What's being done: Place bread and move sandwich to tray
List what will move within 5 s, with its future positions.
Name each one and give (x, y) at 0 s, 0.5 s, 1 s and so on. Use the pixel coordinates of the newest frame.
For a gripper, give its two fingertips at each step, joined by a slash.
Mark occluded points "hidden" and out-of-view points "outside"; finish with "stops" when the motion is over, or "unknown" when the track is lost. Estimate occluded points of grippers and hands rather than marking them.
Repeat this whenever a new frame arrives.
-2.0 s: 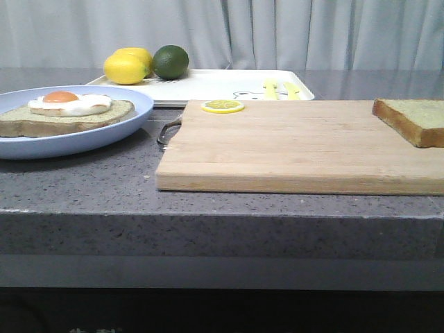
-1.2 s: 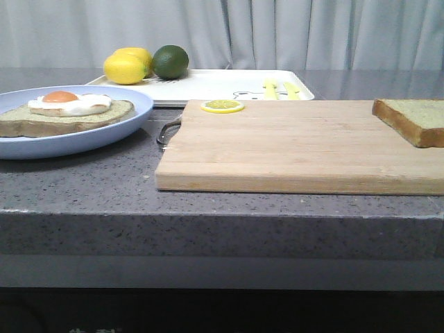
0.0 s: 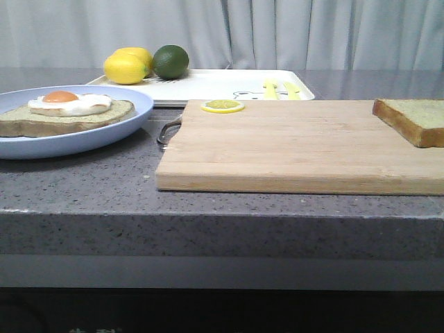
plain bread slice: (425, 121) (425, 121) (425, 121) (425, 121) (425, 121) (425, 121) (423, 121) (421, 112) (422, 94) hidden hidden

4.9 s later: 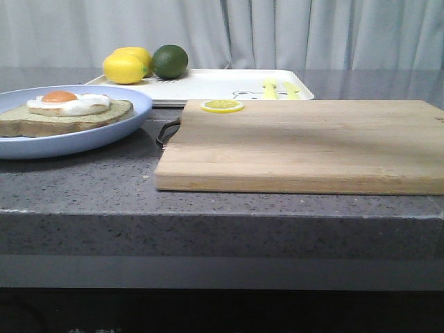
plain bread slice: hidden (44, 62) (50, 70) (58, 78) (68, 89) (69, 90) (69, 90) (69, 90) (69, 90) (69, 90) (92, 81)
blue plate: (59, 123) (59, 123) (59, 123) (59, 123) (59, 123) (59, 123) (59, 123) (59, 123) (59, 123) (59, 123) (82, 111)
bread slice with egg topping: (63, 119) (63, 119) (63, 119) (63, 119) (63, 119) (63, 119) (63, 119) (63, 119) (63, 119) (63, 119) (86, 108)
fried egg: (69, 104) (69, 104) (69, 104) (69, 104) (69, 104) (69, 104) (69, 104) (69, 104) (69, 104) (69, 104) (92, 94)
right gripper: outside (78, 27)/(89, 42) (82, 35)/(93, 51) (82, 36)/(103, 67) (121, 42)/(150, 69) outside outside outside outside outside outside

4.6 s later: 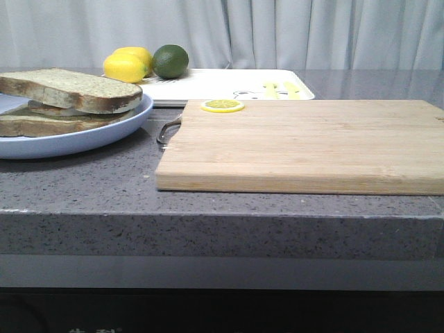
plain bread slice: (69, 90) (99, 77) (130, 65) (160, 52) (164, 57) (167, 61) stops
blue plate: (59, 123) (89, 107) (119, 91) (149, 76) (151, 80) stops
bread slice with egg topping: (63, 119) (93, 104) (124, 88) (154, 73) (158, 77) (161, 80) stops
fried egg: (69, 104) (99, 91) (129, 78) (159, 65) (163, 69) (166, 72) stops
left gripper: outside outside outside (94, 75)/(87, 83) (96, 48)/(78, 61) (98, 27)/(70, 44) outside outside outside outside outside

